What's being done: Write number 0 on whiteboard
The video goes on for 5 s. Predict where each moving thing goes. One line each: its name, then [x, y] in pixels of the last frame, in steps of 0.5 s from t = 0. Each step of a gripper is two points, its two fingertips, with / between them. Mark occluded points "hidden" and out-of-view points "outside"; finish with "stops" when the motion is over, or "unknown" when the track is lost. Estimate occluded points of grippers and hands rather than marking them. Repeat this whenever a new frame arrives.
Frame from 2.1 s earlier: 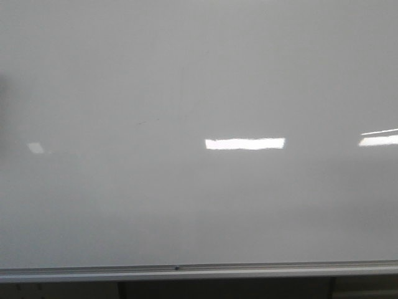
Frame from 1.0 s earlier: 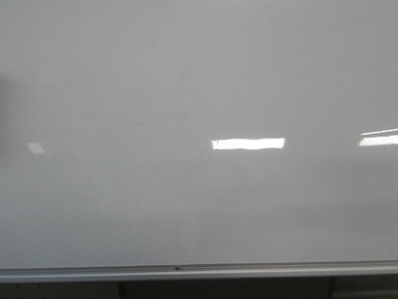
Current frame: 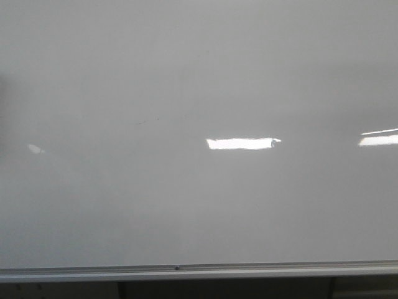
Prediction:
right gripper: outside outside outside outside outside outside outside outside outside [248, 23]/[232, 2] [201, 38]/[180, 6]

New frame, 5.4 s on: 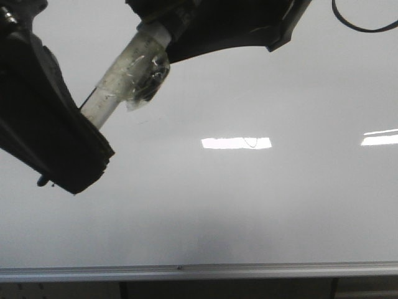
white marker wrapped with tape: [127, 80] [122, 83] [170, 102] [341, 0] [342, 1] [343, 2] [329, 9] [316, 18] [312, 27] [322, 29] [330, 17]
left gripper: [95, 173]/[87, 156] [87, 179]/[79, 161] [106, 151]/[121, 122] [112, 143]/[122, 121] outside outside outside outside outside outside outside
right gripper: [163, 50]/[138, 9] [159, 47]/[137, 22] [202, 65]/[185, 44] outside outside outside outside outside [319, 2]/[326, 2] [323, 5]/[331, 4] [331, 0]/[339, 0]

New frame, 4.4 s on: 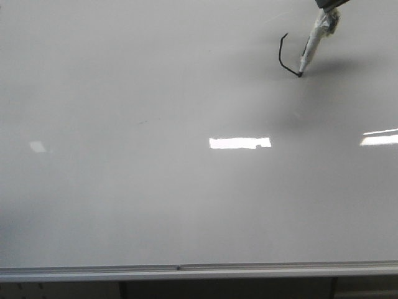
white marker wrapped with tape: [320, 31] [330, 21] [328, 0] [313, 0] [297, 0] hidden hidden hidden hidden hidden hidden
right gripper: [322, 6]/[329, 5] [331, 0]/[339, 0] outside outside outside outside outside outside outside outside outside

